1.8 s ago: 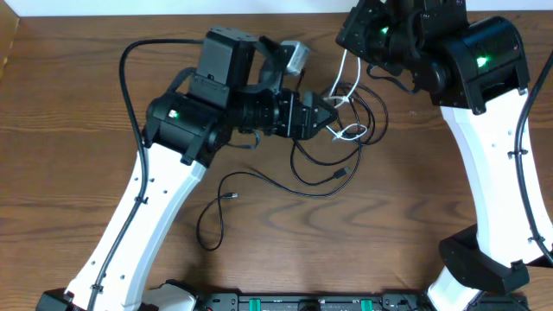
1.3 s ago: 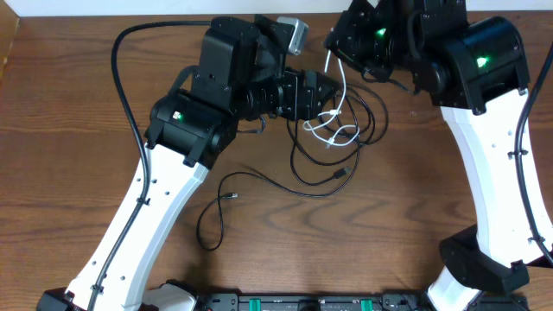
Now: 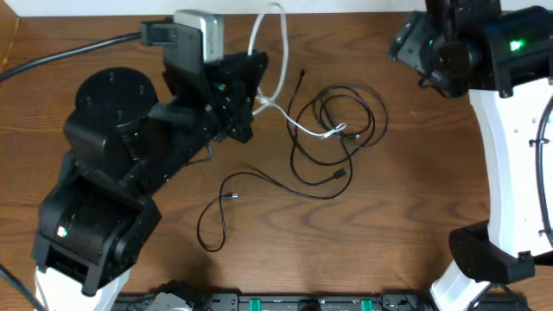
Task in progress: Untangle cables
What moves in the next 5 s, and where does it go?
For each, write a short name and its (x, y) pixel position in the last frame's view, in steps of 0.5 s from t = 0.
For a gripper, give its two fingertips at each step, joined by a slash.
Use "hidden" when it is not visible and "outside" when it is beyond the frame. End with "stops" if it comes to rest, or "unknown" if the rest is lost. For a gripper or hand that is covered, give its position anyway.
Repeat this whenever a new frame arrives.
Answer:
white cable: (278, 76) (262, 76) (243, 80) (213, 97) (209, 100) (243, 82) (251, 76) (205, 93) (121, 125) (147, 104) (138, 117)
long black cable: (286, 169) (282, 169) (279, 170) (276, 172) (274, 173) (271, 175) (266, 180) (263, 179) (263, 175) (260, 173) (255, 168)
left gripper: (265, 57)/(262, 66) (242, 30)/(243, 38) (211, 8)/(217, 15) (153, 6)/(160, 11) (130, 4)/(138, 7) (160, 0)/(168, 2) outside outside (22, 9)/(31, 10) (76, 3)/(84, 5) (93, 10)/(102, 14)
right gripper: (391, 54)/(420, 79) (351, 90)/(365, 112) (316, 126)/(320, 144) (309, 158)/(314, 172) (303, 174)/(309, 187) (300, 169)/(305, 183) (274, 191)/(280, 203) (290, 180)/(296, 197) (335, 147)/(339, 173) (277, 175)/(284, 185) (233, 181)/(240, 191)

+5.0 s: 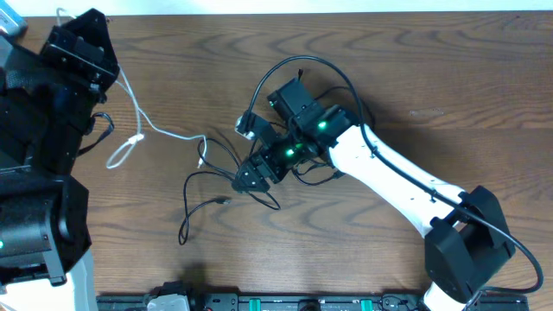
white cable: (138, 117) (155, 101) (144, 117) (154, 99) (142, 112) (154, 102) (150, 109) (170, 100) (189, 92) (208, 83) (225, 31)
long black cable: (255, 168) (255, 173) (254, 173) (253, 173) (242, 175) (240, 171) (255, 176) (265, 177) (274, 177) (284, 177) (284, 177)
left gripper: (93, 10)/(102, 14) (98, 18)/(106, 21) (98, 19)/(107, 22) (99, 20)/(108, 23) (100, 20)/(109, 23) (104, 21)/(112, 24) (104, 21)/(112, 24) (132, 14)/(140, 19) (160, 8)/(167, 14) (188, 2)/(194, 9) outside
right gripper: (233, 181)/(240, 191) (259, 158)/(267, 174) (232, 169)/(251, 188) (228, 180)/(248, 198) (209, 205)/(232, 222) (202, 190)/(226, 213) (238, 192)/(255, 210) (268, 167)/(280, 191) (299, 143)/(305, 172) (330, 118)/(330, 153) (330, 118)/(330, 153)

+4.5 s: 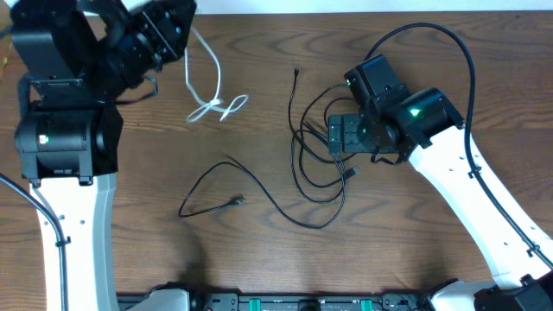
white cable: (208, 83) (225, 31) (214, 35) (175, 60) (167, 65) (167, 65) (151, 65) (124, 77) (131, 83) (129, 81) (121, 78)
left gripper: (188, 2)/(194, 9) outside (166, 0)/(172, 5) (82, 31)/(101, 53) (119, 40)/(132, 67) (188, 52)/(191, 79) (170, 50)/(173, 72) (116, 32)/(124, 57) (165, 68)/(170, 94) (158, 75)/(162, 93) (120, 46)/(128, 62)
right gripper: (330, 118)/(330, 153) (330, 118)/(330, 153) (330, 120)/(330, 155) (330, 123)/(330, 158) (329, 123)/(329, 159) (328, 123)/(329, 158) (329, 125)/(330, 160) (329, 129)/(331, 163) stops

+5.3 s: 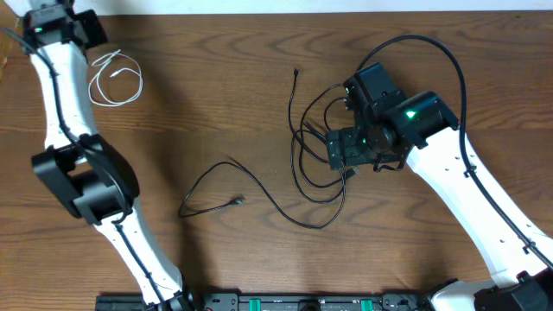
white cable: (115, 79) (115, 79) (119, 73) (117, 52) (112, 41) (111, 42) stops
long black cable: (284, 177) (284, 177) (284, 177) (284, 177) (284, 177) (284, 177) (284, 177) (284, 177) (284, 177) (283, 177) (278, 163)
left gripper: (92, 11)/(106, 41) (118, 58)/(108, 87) (124, 77)/(111, 100) (94, 41)/(95, 55) (109, 26)/(117, 43) (165, 40)/(174, 68) (220, 55)/(230, 94) (292, 106)/(291, 140) (353, 162)/(327, 177) (345, 162)/(330, 170) (344, 146)/(337, 151)
right gripper: (327, 132)/(331, 168) (327, 132)/(331, 168) (327, 132)/(331, 168) (328, 135)/(332, 172) (349, 139)/(352, 177) (385, 142)/(382, 181) (420, 145)/(412, 186) (434, 149)/(424, 190) stops

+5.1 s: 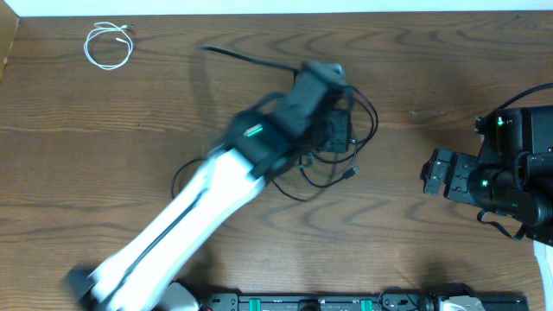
long black cable: (276, 160) (238, 147) (177, 168) (185, 174) (195, 176) (198, 176) stops
left gripper: (344, 143)/(338, 147) (168, 81)/(175, 85) (62, 108)/(69, 111) (105, 107)/(104, 112) (143, 86)/(156, 107) (239, 112)/(246, 141) (302, 154)/(293, 177) (324, 172)/(306, 178) (331, 180)/(312, 179) (325, 180)/(317, 180) (329, 172)/(322, 173)

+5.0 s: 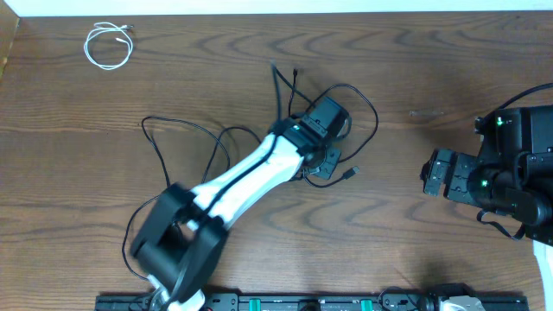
long black cable: (200, 174) (212, 162) (210, 162) (199, 155) (164, 158) (134, 162) (134, 157) (134, 155) (121, 150) (86, 129) (70, 124)
short black cable: (330, 132) (337, 123) (324, 137) (319, 148) stops
left gripper: (329, 172)/(322, 173) (324, 160)/(317, 162) (323, 148)/(316, 151) (289, 111)/(286, 117) (171, 93)/(169, 101) (99, 98)/(90, 113) (175, 109)/(148, 145) (202, 120)/(176, 150) (152, 111)/(142, 123) outside outside

